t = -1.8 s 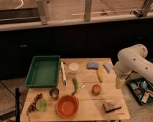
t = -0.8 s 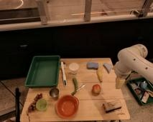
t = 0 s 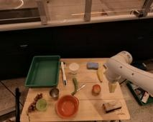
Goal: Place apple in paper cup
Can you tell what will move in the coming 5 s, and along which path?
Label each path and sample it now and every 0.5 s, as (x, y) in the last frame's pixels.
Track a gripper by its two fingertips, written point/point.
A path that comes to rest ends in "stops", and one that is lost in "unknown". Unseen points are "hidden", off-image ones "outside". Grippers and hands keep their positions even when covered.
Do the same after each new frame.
robot's right gripper: (112, 92)/(105, 76) (110, 95)/(102, 79) (109, 97)/(100, 81) (108, 98)/(98, 83) (108, 98)/(97, 84) (108, 97)/(96, 85) (108, 97)/(95, 85) (108, 96)/(94, 85) (108, 96)/(94, 86) (107, 95)/(93, 86) (107, 95)/(92, 87)

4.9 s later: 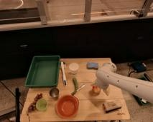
robot's right gripper: (107, 95)/(92, 86) (107, 95)/(92, 87) (106, 94)/(92, 87) (107, 94)/(92, 87) (107, 93)/(93, 87) (107, 93)/(93, 87) (107, 92)/(94, 86) (107, 92)/(95, 86) (106, 90)/(96, 86) (105, 88)/(96, 84) (106, 88)/(94, 83)

